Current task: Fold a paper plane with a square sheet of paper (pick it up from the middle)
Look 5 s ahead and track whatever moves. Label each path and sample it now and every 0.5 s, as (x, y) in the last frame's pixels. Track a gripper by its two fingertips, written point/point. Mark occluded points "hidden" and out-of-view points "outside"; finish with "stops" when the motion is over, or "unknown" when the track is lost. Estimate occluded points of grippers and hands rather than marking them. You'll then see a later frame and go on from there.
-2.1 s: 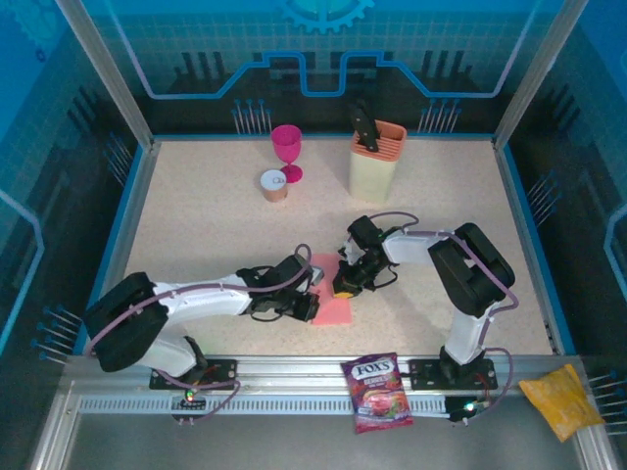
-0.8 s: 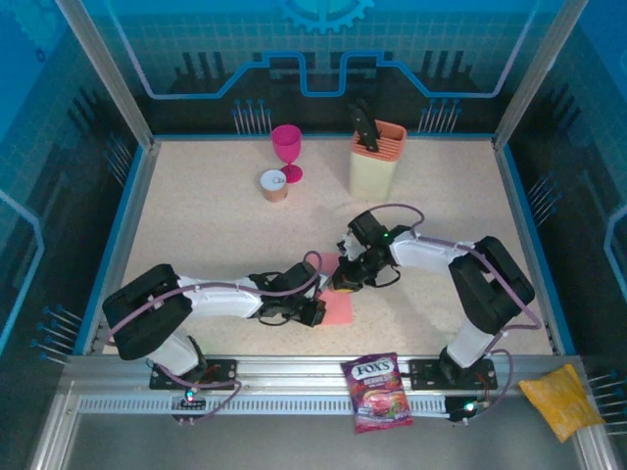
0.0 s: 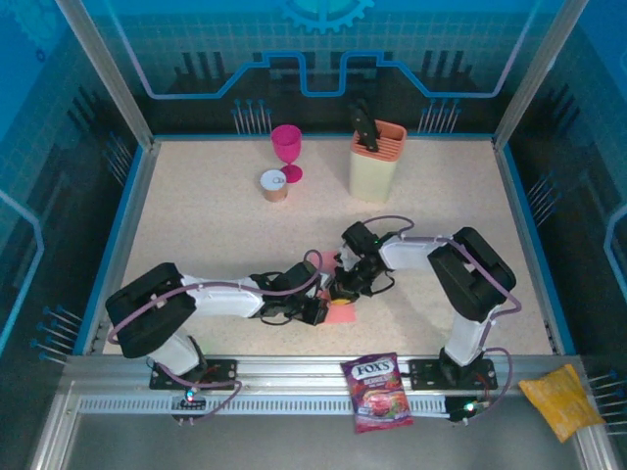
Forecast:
robot's left gripper: (323, 316)/(324, 316) (326, 315)/(326, 315) (326, 314)/(327, 315) (327, 314)/(328, 314) (328, 315)/(329, 315) (312, 328)/(313, 328) (329, 311)/(330, 311) (326, 303)/(326, 303) (331, 295)/(332, 295) stops
robot's right gripper: (333, 303)/(333, 303) (342, 292)/(342, 292) (354, 279)/(354, 279) (349, 282)/(349, 282) (340, 294)/(340, 294) (340, 294)/(340, 294) (340, 294)/(340, 294) (340, 294)/(340, 294) (340, 294)/(340, 294) (340, 294)/(340, 294) (351, 279)/(364, 284)

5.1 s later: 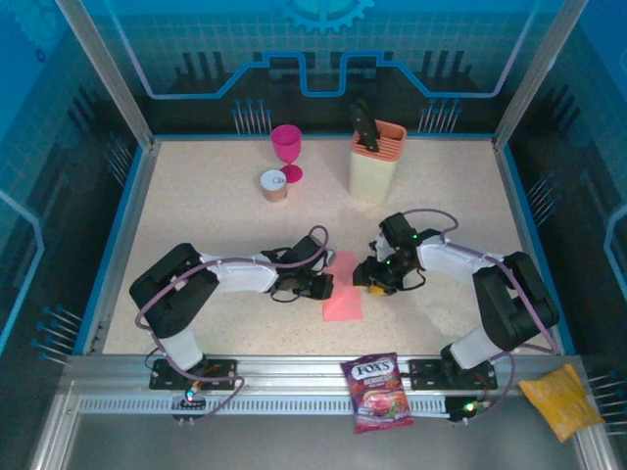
pink sheet of paper: (339, 285) (341, 285) (341, 285) (339, 284) (338, 284) (341, 283) (352, 281) (378, 275) (405, 269) (406, 261) (379, 267)
robot's left gripper: (328, 293)/(329, 293) (329, 293)/(330, 293) (330, 293)/(330, 293) (330, 293)/(330, 293) (329, 293)/(330, 293) (329, 293)/(330, 293) (329, 293)/(330, 293) (327, 292)/(328, 292) (301, 260)/(318, 258) (294, 235)/(317, 221) (283, 229)/(303, 207)
robot's right gripper: (355, 287)/(369, 292) (358, 298)/(367, 300) (353, 298)/(364, 300) (337, 293)/(347, 296) (337, 292)/(350, 297) (336, 276)/(347, 280) (343, 285)/(349, 287) (349, 282)/(350, 282) (391, 257)/(391, 257) (416, 250)/(416, 250) (354, 277)/(364, 273)

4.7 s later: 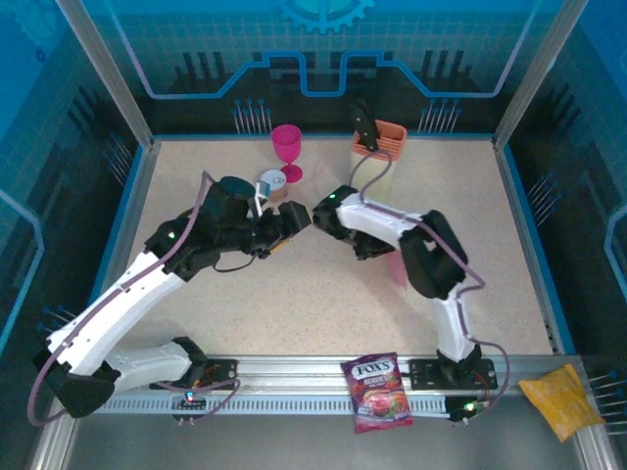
pink sheet of paper: (392, 257) (370, 274) (370, 274) (370, 274) (370, 274) (370, 274) (370, 274) (370, 277) (360, 277) (351, 275) (348, 274)
robot's left gripper: (287, 238)/(310, 222) (283, 219)/(300, 191) (308, 188)/(309, 145) (318, 164)/(313, 120) (325, 162)/(320, 118) (299, 215)/(311, 179) (291, 266)/(319, 248) (302, 263)/(332, 253) (312, 260)/(342, 253) (315, 276)/(344, 269) (327, 286)/(350, 279)
robot's right gripper: (392, 251)/(393, 251) (341, 282)/(356, 280) (344, 271)/(362, 274) (349, 266)/(366, 269) (351, 267)/(368, 270) (350, 259)/(366, 263) (369, 268)/(373, 269) (379, 273)/(379, 273) (370, 284)/(370, 284) (360, 282)/(360, 282) (357, 282)/(357, 282)

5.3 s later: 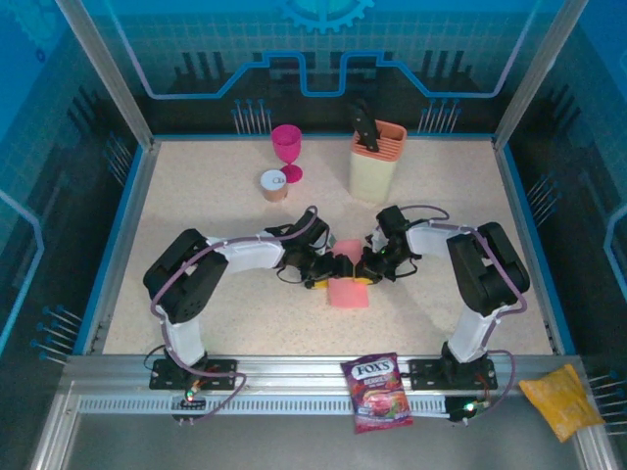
robot's left gripper: (329, 285)/(350, 279) (335, 282)/(350, 277) (337, 282)/(346, 280) (332, 279)/(341, 276) (337, 280)/(337, 279) (337, 275)/(337, 275) (336, 284)/(337, 283) (335, 284)/(335, 283) (335, 284)/(335, 284) (335, 284)/(336, 284) (324, 268)/(333, 261)
robot's right gripper: (356, 282)/(356, 282) (356, 282)/(356, 282) (356, 282)/(356, 282) (356, 282)/(356, 282) (357, 281)/(357, 281) (350, 275)/(361, 276) (336, 300)/(356, 293) (331, 301)/(351, 293) (336, 297)/(343, 294) stops

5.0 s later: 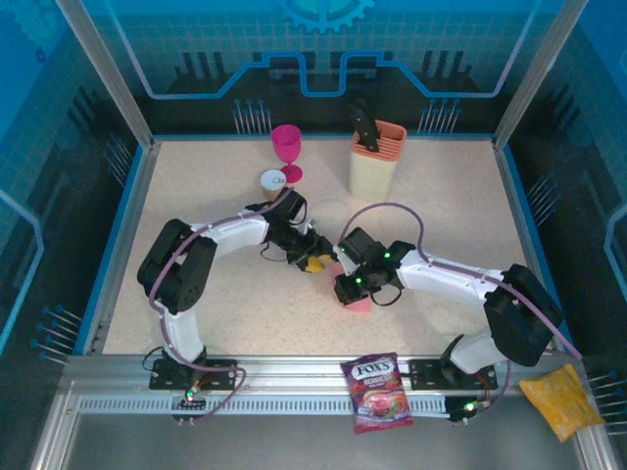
robot's left gripper: (324, 268)/(333, 261) (338, 247)/(346, 241) (340, 263)/(347, 259) (332, 268)/(338, 266) (340, 253)/(347, 250) (350, 256)/(356, 254) (342, 262)/(346, 261) (340, 264)/(342, 264) stops
robot's right gripper: (340, 297)/(341, 297) (342, 300)/(342, 300) (342, 300)/(342, 300) (345, 286)/(345, 286) (342, 294)/(342, 294) (338, 298)/(338, 298) (338, 298)/(338, 298) (347, 289)/(347, 289) (356, 285)/(356, 284) stops

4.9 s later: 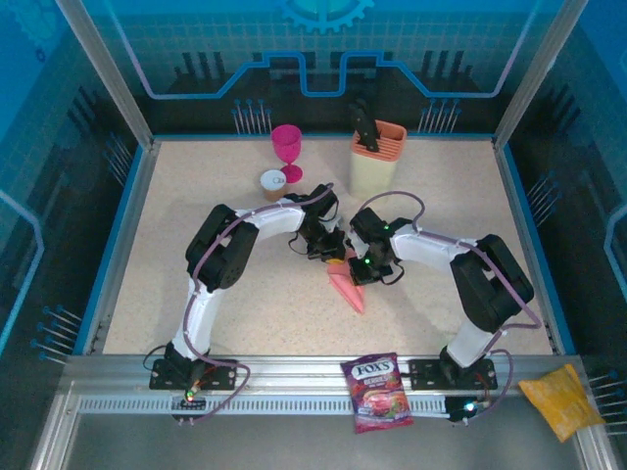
robot's left gripper: (340, 264)/(341, 264) (340, 264)/(341, 264) (333, 262)/(334, 262) (335, 269)/(336, 269) (340, 275)/(341, 274) (333, 285)/(334, 285) (333, 285)/(334, 285) (337, 286)/(338, 286) stops
robot's right gripper: (358, 283)/(358, 283) (359, 288)/(360, 288) (357, 288)/(357, 288) (356, 288)/(357, 288) (354, 288)/(354, 288) (353, 288)/(354, 288) (353, 288)/(353, 288) (353, 288)/(353, 288) (353, 288)/(353, 288) (350, 279)/(354, 279) (346, 304)/(346, 304)

